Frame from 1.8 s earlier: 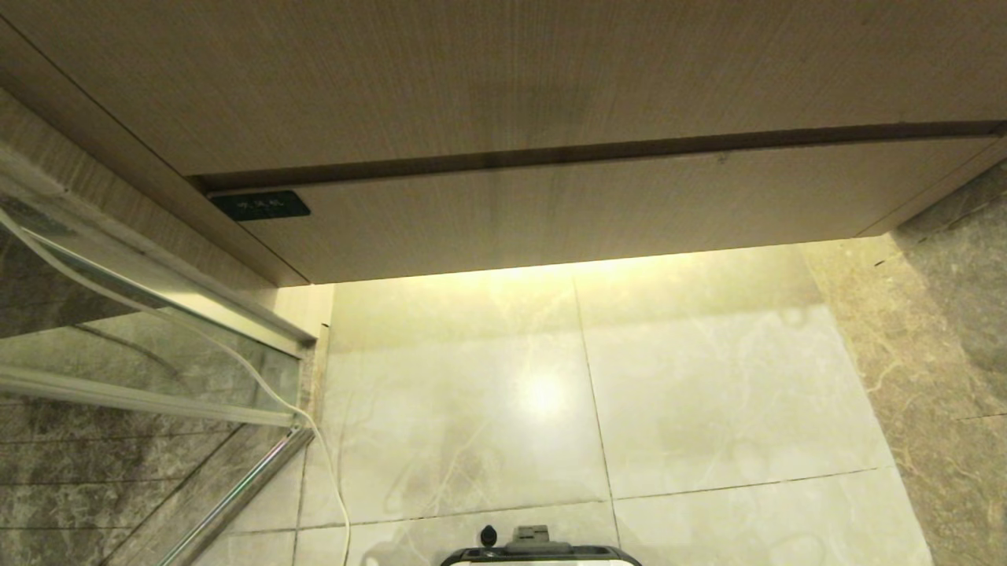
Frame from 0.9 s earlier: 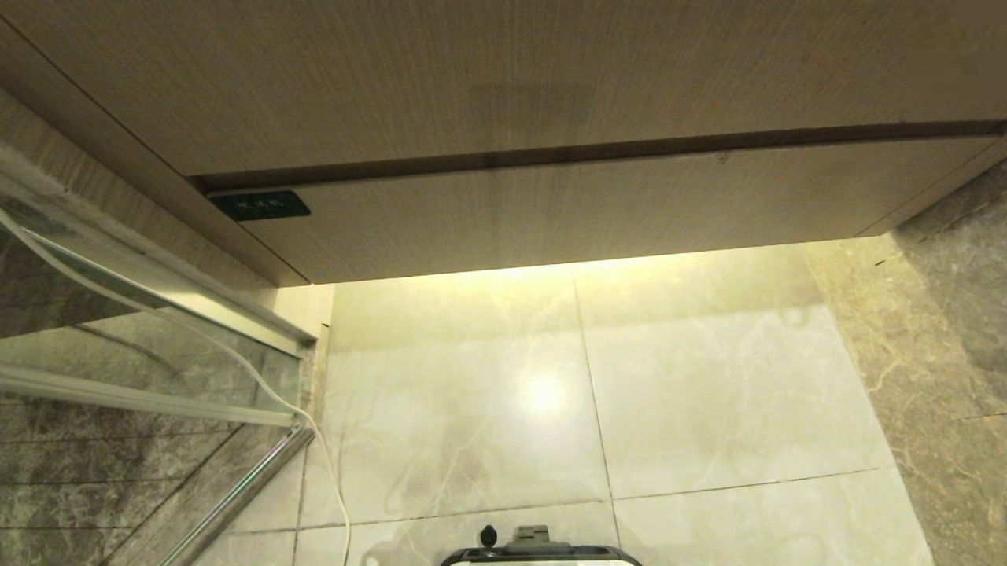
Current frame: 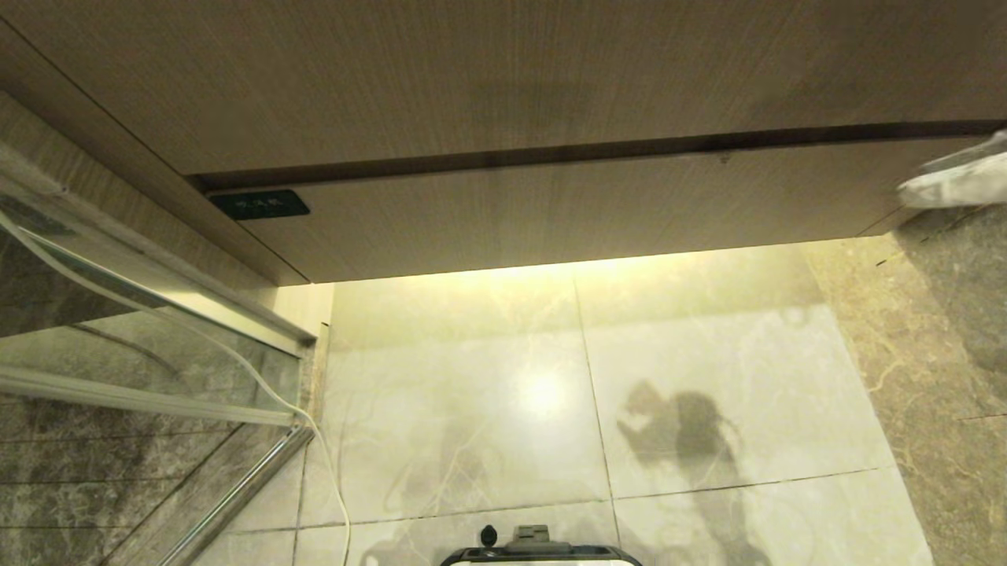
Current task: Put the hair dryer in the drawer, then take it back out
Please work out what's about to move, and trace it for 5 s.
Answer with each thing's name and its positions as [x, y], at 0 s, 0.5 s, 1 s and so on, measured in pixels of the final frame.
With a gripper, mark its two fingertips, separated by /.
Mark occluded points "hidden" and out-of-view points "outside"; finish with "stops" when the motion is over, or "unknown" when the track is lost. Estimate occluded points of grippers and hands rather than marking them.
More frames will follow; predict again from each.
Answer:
robot's right gripper: [915, 195]/[929, 172] [757, 261]/[765, 195] [692, 224]/[708, 150] [685, 216]/[703, 143] [686, 237]/[702, 169] [698, 259]/[724, 208] [703, 254]/[719, 178] [706, 257]/[715, 170] [697, 227]/[711, 141] [690, 231]/[703, 151] [695, 265]/[711, 198]

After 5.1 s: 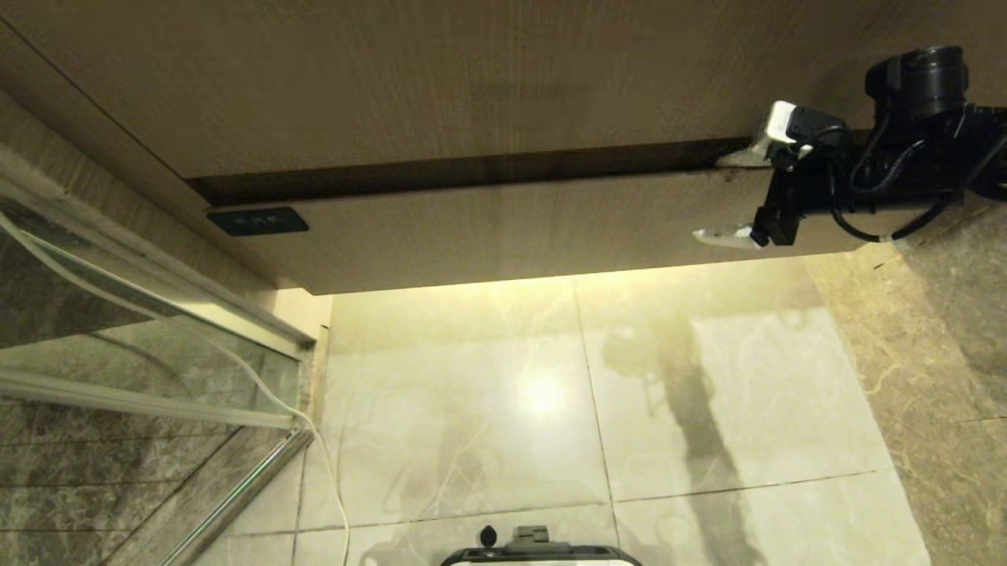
wooden drawer: [590, 217] [594, 258] [599, 293] [603, 332] [606, 355] [606, 358] [606, 358] [606, 358] [606, 358] [601, 364] [601, 371]
robot's right gripper: [697, 265]/[715, 201] [712, 288]/[737, 231] [843, 407]/[860, 327] outside outside outside outside outside stops

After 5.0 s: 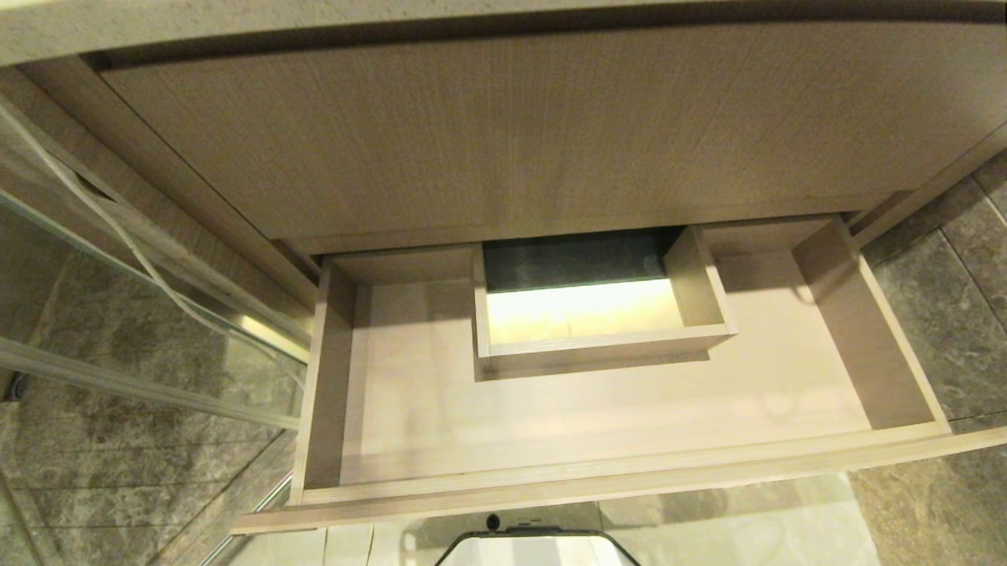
wooden drawer: [601, 371] [600, 378] [596, 387] [593, 391] [593, 392] [595, 397] [597, 430] [600, 464] [602, 489] [605, 506] [607, 524]
white hair dryer: hidden hidden [902, 22] [893, 31] [892, 31] [894, 37] [921, 74] [950, 113] [968, 142] [976, 164] [985, 186]

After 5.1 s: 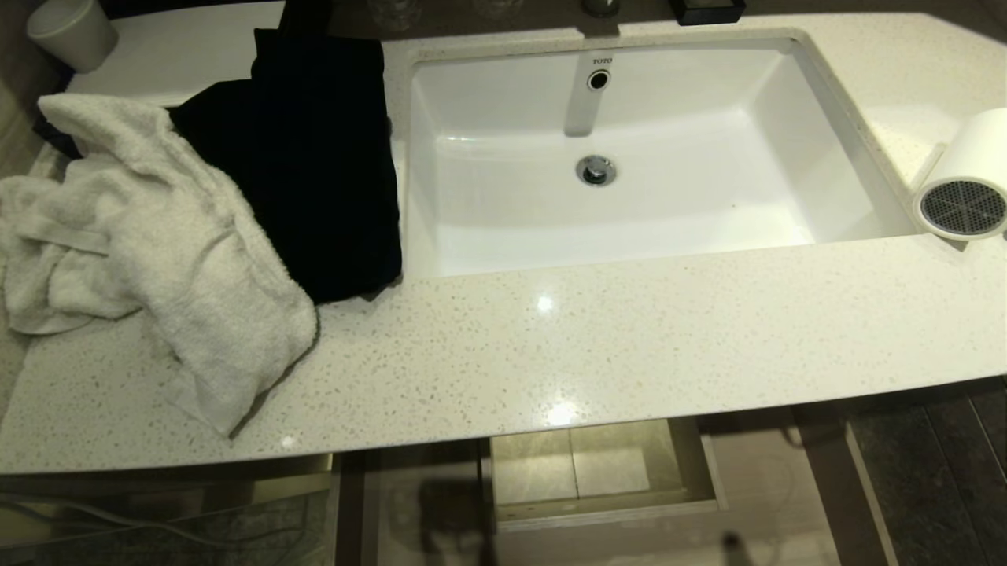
wooden drawer: [607, 524] [607, 524] [607, 524] [607, 524] [607, 524] [607, 524] [607, 524] [607, 524] [607, 524] [607, 521] [601, 480]
robot's right gripper: outside outside outside outside outside outside [1003, 242]/outside [1003, 241]/outside outside outside outside

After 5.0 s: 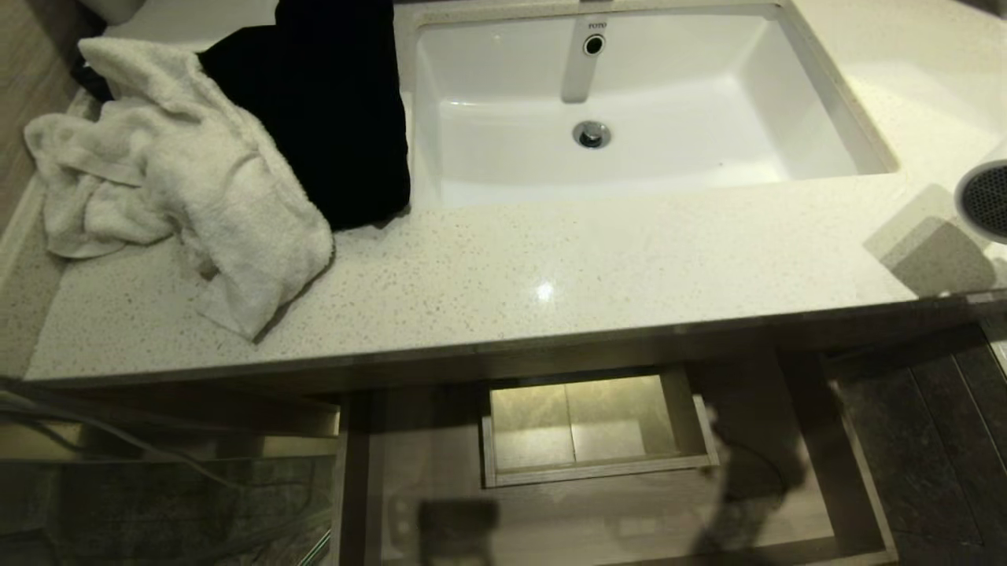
wooden drawer: [601, 480] [598, 443] [595, 409] [596, 391] [599, 382] [602, 377] [615, 374] [636, 373] [648, 372] [610, 366] [554, 362]
white hair dryer: [998, 195] [997, 224] [996, 235] [995, 255] [993, 266] [993, 271] [992, 272] [990, 273] [990, 277] [989, 276] [983, 271]

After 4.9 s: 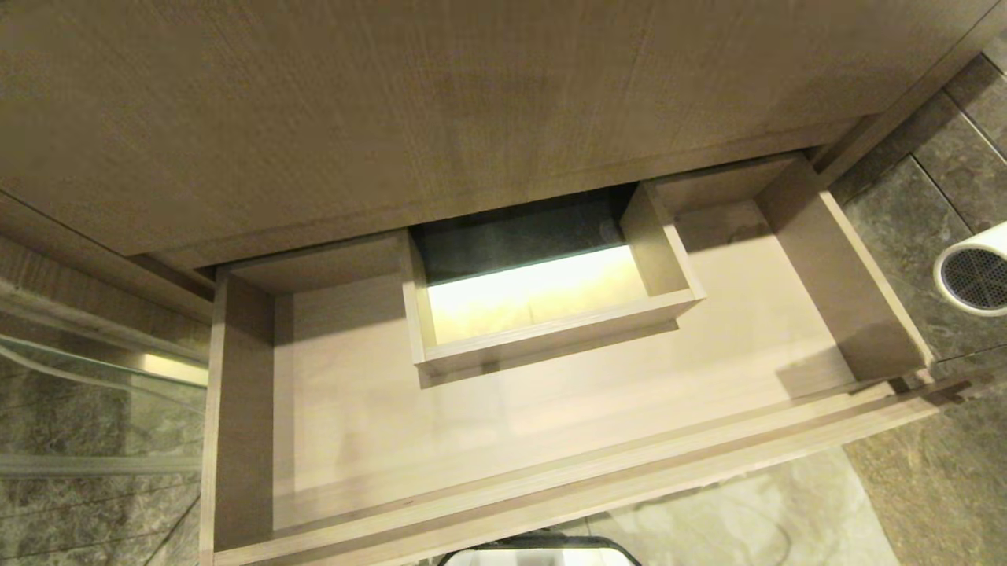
wooden drawer: [554, 362] [554, 362] [554, 362] [554, 362] [554, 362] [554, 362] [554, 362] [552, 357] [548, 341] [535, 299] [518, 248]
white hair dryer: [987, 274] [953, 257] [848, 269] [779, 257] [759, 263] [753, 274] [752, 275] [749, 270] [741, 253] [719, 218] [697, 184]
robot's right gripper: outside [966, 304]/[989, 294] [831, 282]/[850, 279] [749, 262]/[767, 256] [744, 266]/[776, 254] [829, 233]/[858, 225] [960, 460]/[962, 460] [945, 478]/[947, 478] [905, 424]/[907, 423] [881, 285]/[883, 284] [911, 342]/[912, 342]

